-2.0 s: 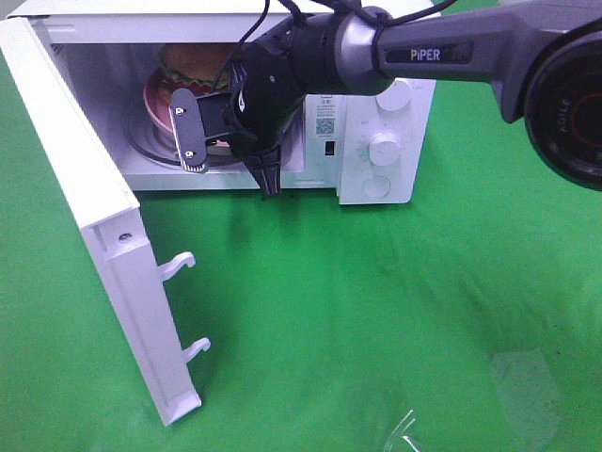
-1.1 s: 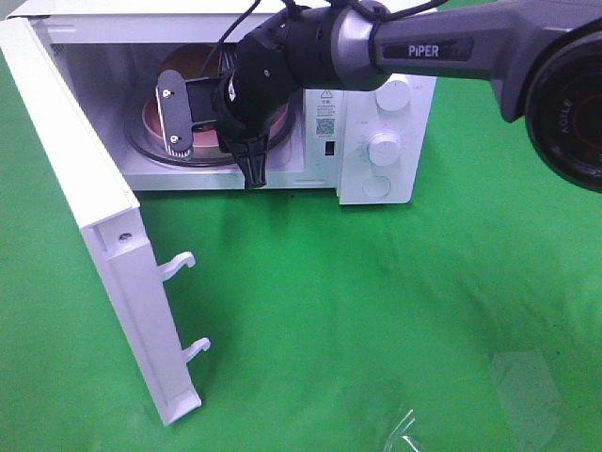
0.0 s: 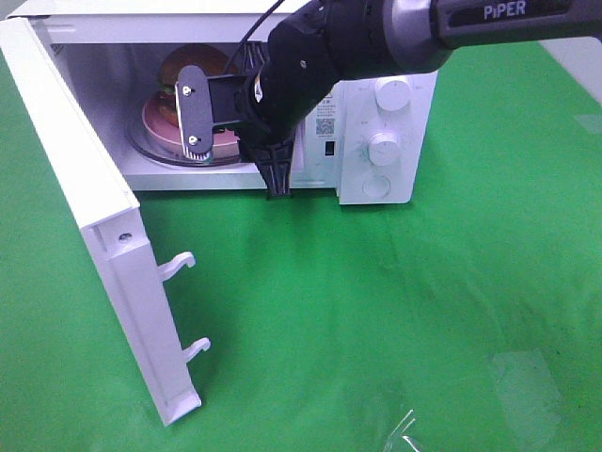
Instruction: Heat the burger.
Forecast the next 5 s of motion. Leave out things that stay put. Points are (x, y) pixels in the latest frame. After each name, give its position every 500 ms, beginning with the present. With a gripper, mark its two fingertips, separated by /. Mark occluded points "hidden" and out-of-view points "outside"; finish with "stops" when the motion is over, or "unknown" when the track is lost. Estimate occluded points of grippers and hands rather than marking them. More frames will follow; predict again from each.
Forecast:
right gripper: (248, 89)/(256, 155) (268, 94)/(277, 182) (301, 96)/(290, 188) (381, 157)/(370, 229) (462, 218)/(450, 271) outside outside outside outside outside outside

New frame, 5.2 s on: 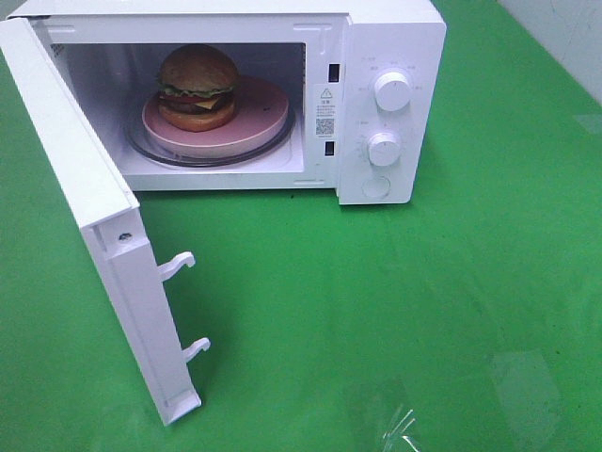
white microwave door: (97, 213) (97, 213) (97, 213) (97, 213) (97, 213) (97, 213) (97, 213) (105, 208) (145, 185) (175, 152) (186, 131)
left gripper: outside outside outside outside outside outside outside (45, 146)/(44, 204) (97, 139)/(99, 191) (162, 120)/(170, 164) (220, 102)/(233, 141)

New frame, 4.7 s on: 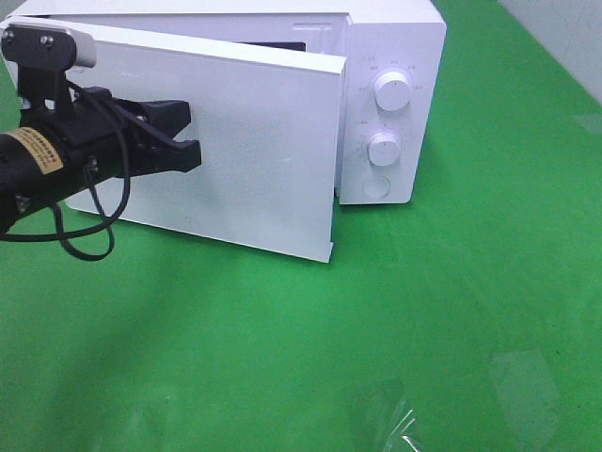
white microwave door: (186, 138) (186, 126) (185, 118) stops
left gripper: (188, 113)/(198, 153) (241, 95)/(257, 132) (273, 85)/(294, 121) (267, 88)/(292, 119) (272, 134)/(289, 167) (255, 200)/(254, 261) (99, 156)/(103, 239) outside outside outside outside

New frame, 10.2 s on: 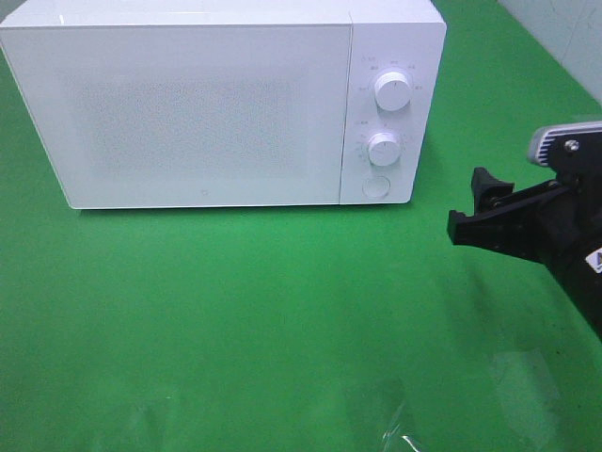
right gripper: (479, 172)/(578, 179) (402, 168)/(527, 184) (388, 152)/(494, 164) (374, 137)/(462, 144) (365, 131)/(437, 134) (363, 137)/(426, 141) (361, 144)/(414, 147) (368, 146)/(402, 149) (373, 137)/(397, 162) (384, 133)/(382, 167) (385, 133)/(382, 167)

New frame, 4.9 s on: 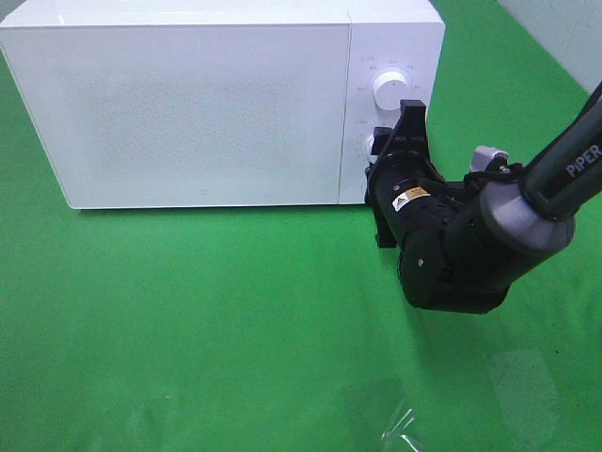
right gripper: (385, 133)/(382, 167) (385, 133)/(382, 167) (378, 128)/(378, 181) (366, 130)/(379, 206) (345, 176)/(392, 220) (397, 199)/(446, 230) (449, 222)/(500, 240) outside outside outside outside

